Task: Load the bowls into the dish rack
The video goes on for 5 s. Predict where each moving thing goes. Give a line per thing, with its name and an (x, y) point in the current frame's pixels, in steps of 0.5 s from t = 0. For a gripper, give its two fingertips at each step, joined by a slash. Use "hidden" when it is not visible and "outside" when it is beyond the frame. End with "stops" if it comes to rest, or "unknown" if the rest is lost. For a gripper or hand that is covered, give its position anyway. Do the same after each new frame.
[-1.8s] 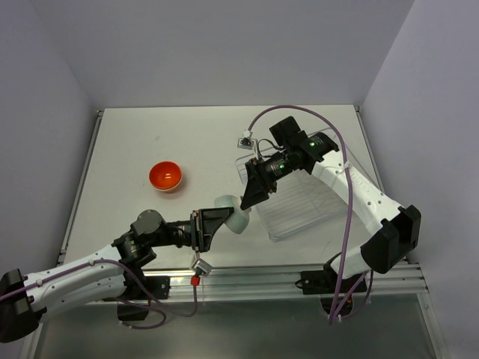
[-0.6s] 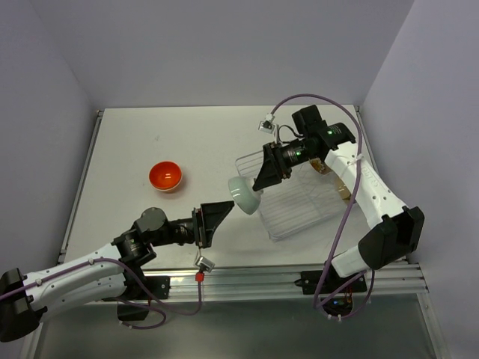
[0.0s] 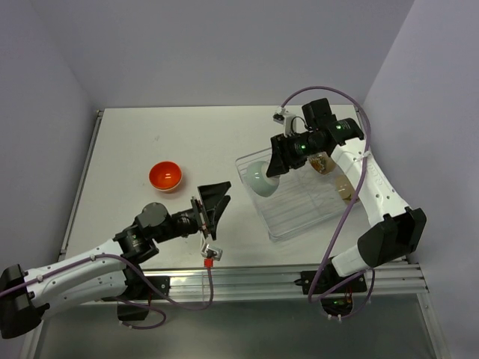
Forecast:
pale green bowl: (262, 179) (277, 174) (283, 177) (284, 176) (284, 175) stops
robot's left gripper: (230, 184)/(231, 197) (215, 148)/(228, 173) (183, 130)/(211, 145) (170, 142)/(197, 148) (169, 142)/(196, 147) (161, 148)/(188, 151) (142, 156)/(168, 155) (134, 161)/(160, 159) (134, 162)/(159, 160) (136, 163)/(161, 161) (139, 174)/(153, 173)
robot's right gripper: (268, 174)/(277, 170) (279, 170)/(290, 165) (281, 175)/(293, 169) (281, 171)/(293, 166) (280, 171)/(292, 166) (279, 168)/(291, 163) (279, 167)/(291, 162) (279, 168)/(293, 161) (279, 168)/(293, 161) (277, 163)/(294, 155) (275, 153)/(293, 145)

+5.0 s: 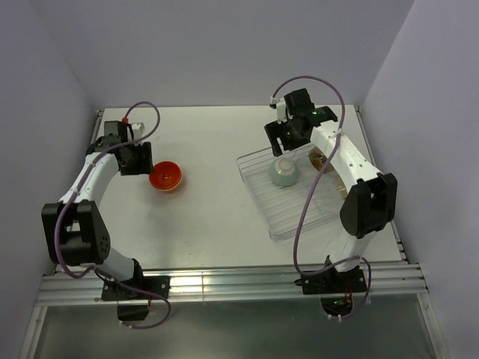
solid red-orange bowl: (165, 176) (165, 176) (165, 176) (165, 176) (165, 176) (164, 175) (166, 171) (180, 156) (204, 143) (218, 144) (220, 144)
robot's left gripper: (139, 173)/(154, 172) (140, 176)/(150, 176) (141, 175)/(150, 175) (144, 173)/(151, 173) (147, 176)/(153, 176) (149, 174)/(150, 174) (151, 168)/(151, 168) (163, 151)/(163, 151) (193, 139)/(193, 139) (204, 142)/(204, 142) (207, 143)/(207, 143)
robot's right gripper: (275, 155)/(293, 147) (277, 149)/(296, 142) (277, 152)/(296, 145) (277, 153)/(296, 146) (277, 154)/(296, 148) (277, 156)/(295, 150) (276, 157)/(295, 150) (266, 154)/(283, 148) (245, 145)/(256, 148) (240, 145)/(248, 149) (234, 147)/(244, 151)

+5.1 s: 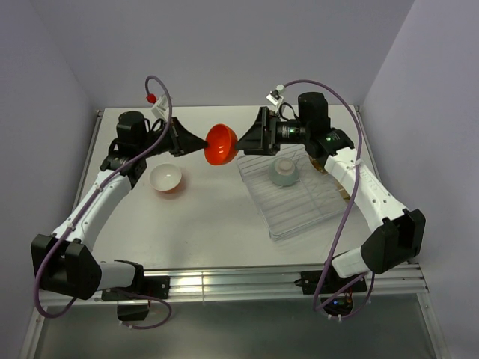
solid red-orange bowl: (221, 144) (222, 146) (224, 147) (225, 147) (224, 147) (221, 150) (222, 150) (232, 155) (267, 170) (297, 183) (305, 194)
robot's left gripper: (207, 143)/(208, 143) (209, 145)/(210, 145) (211, 145)/(211, 145) (212, 146)/(212, 146) (211, 146)/(211, 146) (210, 147)/(214, 147) (209, 147)/(216, 147) (206, 150)/(217, 149) (202, 147)/(216, 148) (195, 145)/(212, 147) (194, 146)/(212, 148)
robot's right gripper: (234, 146)/(244, 151) (229, 149)/(239, 153) (228, 149)/(239, 152) (227, 149)/(237, 151) (228, 149)/(236, 152) (227, 151)/(234, 154) (228, 152)/(235, 154) (235, 157)/(244, 158) (266, 175)/(279, 170) (291, 189)/(309, 181) (299, 199)/(317, 189)

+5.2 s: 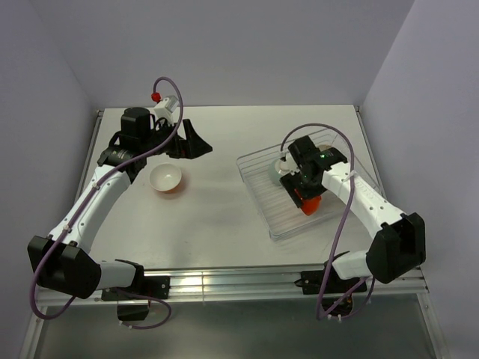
solid red-orange bowl: (308, 200) (309, 205) (307, 205) (300, 210) (296, 211) (296, 211) (299, 212) stops
orange bowl with white interior: (166, 178) (166, 178) (166, 178) (166, 178) (166, 178) (166, 178) (166, 178) (166, 178) (166, 179) (166, 179) (174, 164)
robot's left gripper: (194, 146)/(211, 148) (194, 147)/(211, 148) (193, 148)/(211, 149) (193, 149)/(211, 150) (190, 148)/(208, 149) (182, 150)/(199, 150) (167, 160)/(187, 159) (141, 172)/(163, 169) (145, 185)/(158, 183) (155, 182)/(155, 182) (161, 149)/(162, 149)
robot's right gripper: (299, 205)/(316, 195) (301, 212)/(317, 199) (300, 211)/(315, 197) (294, 219)/(312, 201) (286, 209)/(304, 194) (281, 193)/(287, 190) (287, 204)/(293, 200) (275, 187)/(294, 176) (274, 177)/(293, 167) (272, 172)/(291, 164) (268, 170)/(283, 165)

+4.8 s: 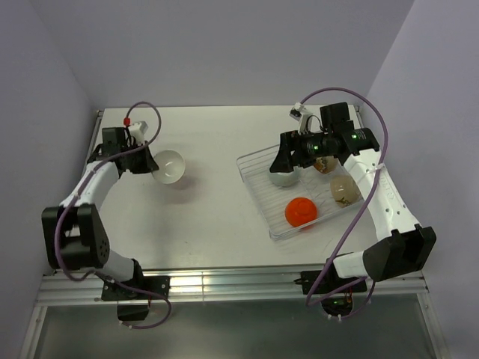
orange bowl with white interior: (168, 167) (186, 159) (202, 166) (214, 168) (218, 168) (219, 168) (219, 168) (231, 170) (251, 171) (275, 176) (305, 189)
robot's left gripper: (157, 167)/(158, 167) (171, 147)/(172, 148) (191, 154)/(192, 154) (205, 154)/(206, 154) (209, 154)/(209, 154) (211, 155)/(211, 156) (211, 155)/(212, 155) (208, 149)/(217, 158) (204, 151)/(220, 165) (200, 152)/(218, 165) (200, 153)/(218, 166)
robot's right gripper: (270, 169)/(286, 164) (267, 170)/(279, 165) (256, 176)/(264, 163) (243, 165)/(249, 155) (231, 168)/(238, 158) (227, 171)/(233, 162) (227, 171)/(232, 163) (229, 171)/(234, 163) (240, 168)/(248, 161) (275, 181)/(289, 173) (302, 193)/(318, 183)

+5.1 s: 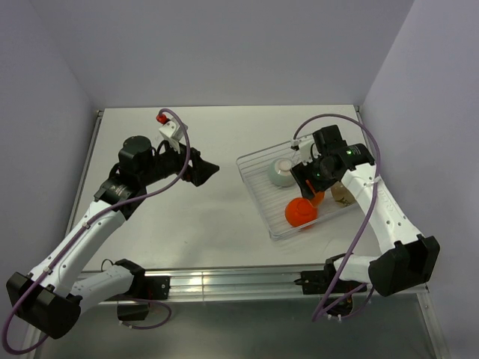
pale green bowl: (284, 172) (284, 172) (284, 172) (284, 172) (284, 172) (278, 174) (267, 177) (262, 180) stops
solid red-orange bowl: (301, 212) (295, 215) (283, 220) (279, 221) stops
orange bowl with white interior: (313, 193) (310, 200) (300, 203) (300, 195) (303, 179) (297, 171) (286, 173) (286, 175) (294, 179) (295, 182) (297, 185)
robot's right gripper: (304, 196)/(321, 185) (305, 203)/(320, 192) (295, 210)/(309, 201) (292, 201)/(306, 192) (294, 178)/(311, 169) (288, 171)/(305, 162) (278, 176)/(294, 168) (271, 173)/(286, 165) (285, 180)/(301, 170) (286, 187)/(301, 175) (288, 189)/(303, 177)

